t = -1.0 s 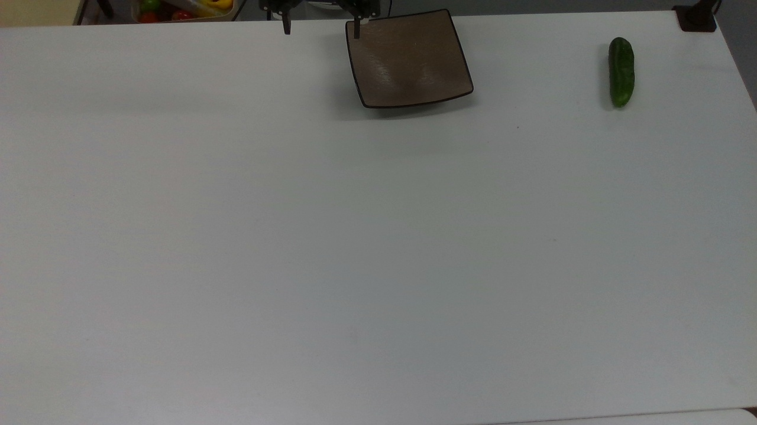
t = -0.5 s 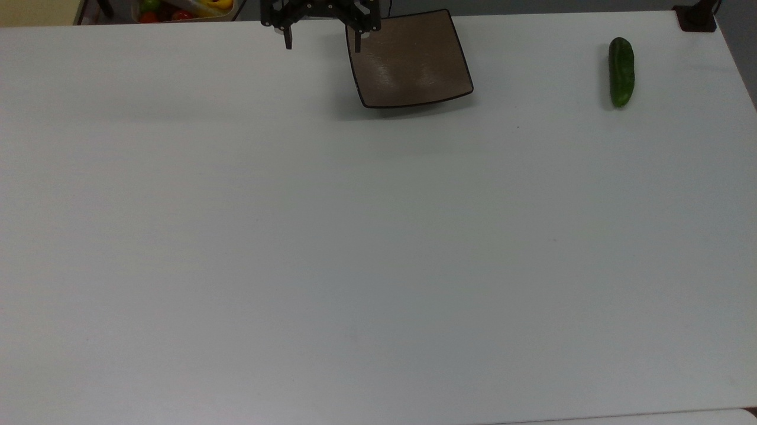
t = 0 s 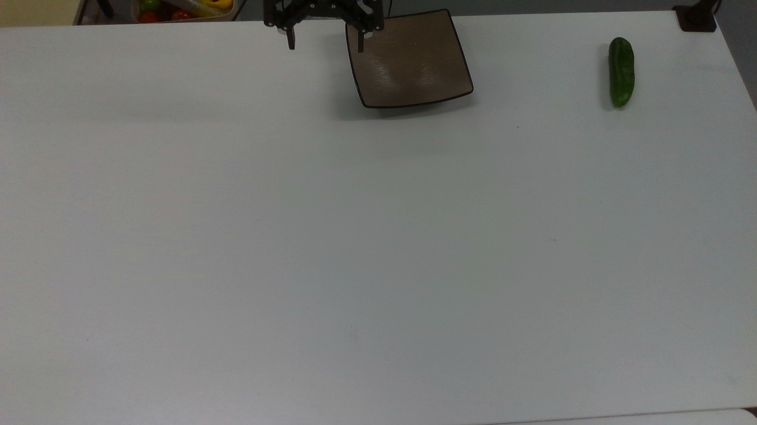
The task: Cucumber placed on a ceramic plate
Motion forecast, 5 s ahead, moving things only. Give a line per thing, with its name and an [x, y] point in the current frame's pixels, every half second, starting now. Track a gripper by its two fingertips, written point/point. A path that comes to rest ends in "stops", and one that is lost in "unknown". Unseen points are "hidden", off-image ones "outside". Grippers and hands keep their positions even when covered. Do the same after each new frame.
green cucumber: [621, 72] [621, 72] [621, 72] [621, 72] [621, 72] [621, 72] [623, 72] [637, 74] [634, 66] [557, 57] [470, 46]
gripper: [295, 43]/[356, 46] [338, 46]/[399, 44] [447, 29]/[507, 21] [551, 25]/[606, 13] [591, 30]/[641, 24] [600, 56]/[645, 50] [608, 66]/[648, 59] [619, 72]/[639, 68] [623, 66]/[646, 63] [539, 60]/[563, 57] [449, 42]/[471, 39]

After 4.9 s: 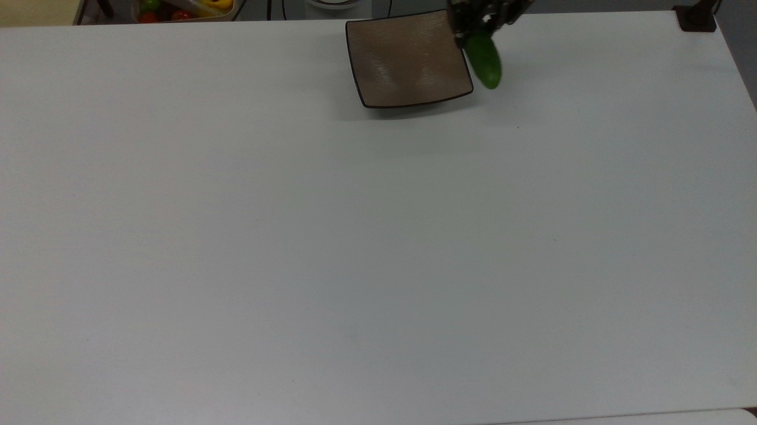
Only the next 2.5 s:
green cucumber: [477, 46] [432, 48] [418, 63] stops
gripper: [462, 42]/[484, 39] [416, 43]/[437, 39] [407, 44]/[449, 35] [400, 45]/[449, 41] [320, 41]/[381, 48] [287, 50]/[346, 58]

